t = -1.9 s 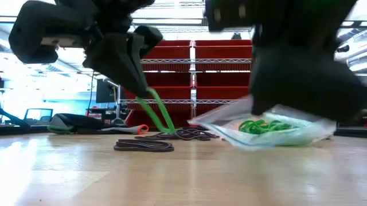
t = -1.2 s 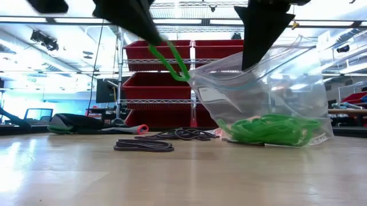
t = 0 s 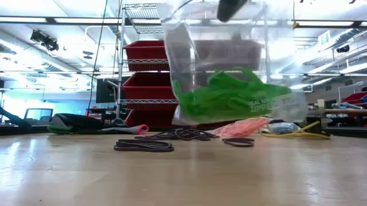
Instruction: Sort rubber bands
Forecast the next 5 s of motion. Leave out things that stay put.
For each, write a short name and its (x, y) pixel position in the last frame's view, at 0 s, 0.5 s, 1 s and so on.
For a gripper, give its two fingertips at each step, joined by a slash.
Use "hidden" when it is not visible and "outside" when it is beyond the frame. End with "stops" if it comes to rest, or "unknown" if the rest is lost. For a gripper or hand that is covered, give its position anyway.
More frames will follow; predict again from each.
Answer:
green rubber band: hidden hidden (204, 10) (227, 92) (234, 92) (221, 77) (207, 63) (205, 59) (195, 56) (171, 57) (154, 87)
clear zipper bag of green rubber bands: (231, 66) (224, 64) (217, 62) (220, 62) (233, 63) (221, 52) (208, 40) (206, 35) (198, 32) (183, 34) (173, 63)
robot's left gripper: outside outside outside (193, 7)/(190, 7) (177, 6)/(170, 12) (146, 14)/(140, 13) (148, 1)/outside outside outside outside (141, 3)/(141, 3)
robot's right gripper: (222, 21)/(222, 21) (216, 23)/(216, 23) (211, 20)/(211, 20) (211, 20)/(211, 20) (224, 23)/(224, 23) (232, 3)/(232, 3) outside outside outside outside outside

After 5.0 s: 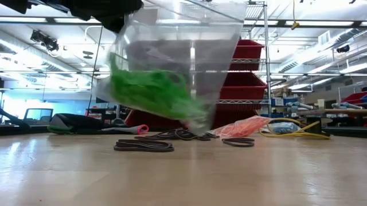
green rubber band: (154, 87) (159, 88) (162, 79) (160, 68) (153, 65) (150, 73) (150, 76) (150, 77) (147, 81) (144, 85) (143, 89)
clear zipper bag of green rubber bands: (173, 63) (177, 63) (178, 56) (174, 48) (168, 46) (164, 52) (165, 55) (167, 56) (165, 59) (161, 62) (160, 65)
robot's left gripper: (141, 3)/(141, 3) (140, 4)/(140, 4) outside outside outside outside outside outside outside outside outside
robot's right gripper: outside outside outside (275, 13)/(279, 17) (246, 11)/(254, 17) (227, 15)/(232, 19) (244, 22)/(244, 22) (251, 10)/(253, 12) (234, 14)/(247, 23) (211, 14)/(217, 19) (217, 20)/(217, 20)

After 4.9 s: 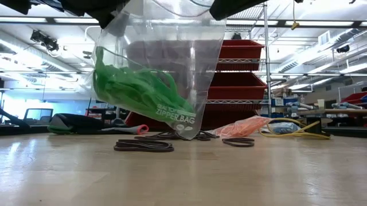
green rubber band: (141, 89) (150, 93) (175, 110) (171, 125) (154, 102) (146, 109) (151, 118) (152, 121) (151, 121) stops
clear zipper bag of green rubber bands: (158, 64) (165, 66) (175, 72) (165, 87) (134, 66) (123, 71) (147, 86) (148, 89) (151, 89) (156, 89) (159, 89)
robot's left gripper: outside (129, 7)/(129, 7) (136, 11)/outside outside outside (176, 7)/outside (167, 23)/(160, 13) outside (175, 32)/(172, 28) (168, 43)/(164, 38) (160, 41)/(160, 41)
robot's right gripper: (214, 17)/(214, 17) (236, 20)/(236, 20) (233, 18)/(233, 18) (227, 41)/(227, 41) outside (173, 8)/(173, 8) (179, 17)/(179, 17) (180, 27)/(180, 27) (176, 25)/(176, 25) (173, 20)/(173, 20) (176, 17)/(177, 19)

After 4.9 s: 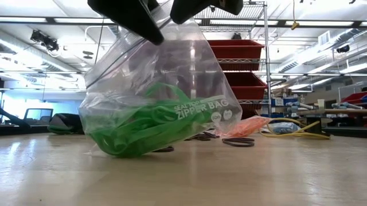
green rubber band: (149, 119) (148, 120) (148, 120) (148, 119) (148, 119) (148, 120) (136, 124) (127, 125) (125, 125) (132, 123) (142, 122)
clear zipper bag of green rubber bands: (159, 89) (159, 89) (158, 89) (158, 89) (158, 89) (158, 89) (139, 96) (132, 98) (140, 90) (146, 90) (151, 89)
robot's left gripper: (160, 41)/(160, 40) (162, 37)/(162, 37) (162, 38)/(162, 37) (162, 37)/(161, 37) (160, 37)/(160, 37) (158, 41)/(157, 40) (135, 67)/(135, 67) (138, 63)/(138, 63) (148, 48)/(148, 48) (152, 44)/(152, 44) (155, 42)/(155, 42)
robot's right gripper: (177, 18)/(177, 18) (165, 8)/(168, 13) (172, 25)/(175, 30) (171, 26)/(172, 28) (169, 25)/(169, 26) (169, 26)/(169, 26) (182, 34)/(182, 34) (170, 23)/(173, 28) (160, 14)/(169, 26) (164, 20)/(166, 22) (166, 22)/(168, 25)

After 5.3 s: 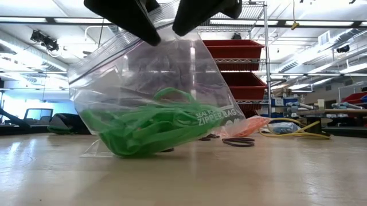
green rubber band: (155, 121) (156, 122) (151, 121) (155, 121) (158, 121) (158, 121) (156, 122) (154, 122) (159, 122) (160, 122) (168, 116)
clear zipper bag of green rubber bands: (155, 86) (149, 85) (154, 86) (157, 86) (160, 87) (162, 87) (162, 88) (162, 88) (164, 87) (163, 87) (170, 80)
robot's left gripper: (156, 41)/(156, 40) (158, 46)/(149, 40) (135, 64)/(133, 64) (136, 66)/(126, 63) (122, 78)/(116, 78) (118, 78)/(115, 78) (109, 82)/(101, 83) (95, 101)/(87, 103) (97, 105)/(96, 105) (100, 101)/(87, 102) (98, 94)/(94, 94)

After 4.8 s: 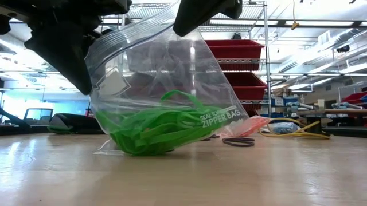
green rubber band: (163, 122) (177, 105) (191, 88) (205, 72) (231, 83) (243, 108) (247, 114) (244, 116) (232, 118) stops
clear zipper bag of green rubber bands: (164, 86) (179, 72) (195, 59) (210, 46) (235, 64) (246, 91) (248, 97) (242, 100) (219, 121) stops
robot's left gripper: (103, 94)/(90, 94) (100, 92)/(99, 92) (125, 60)/(125, 60) (187, 32)/(187, 32) (217, 47)/(217, 47) (233, 87)/(233, 87) (233, 84)/(236, 80) (232, 75)/(236, 67) (232, 35)/(229, 24) (208, 47)/(188, 29) (183, 105)/(150, 85)
robot's right gripper: (179, 33)/(179, 33) (180, 35)/(180, 35) (252, 29)/(252, 29) (330, 6)/(330, 6) (364, 56)/(364, 56) (349, 78)/(349, 78) (343, 78)/(343, 78) outside outside outside outside

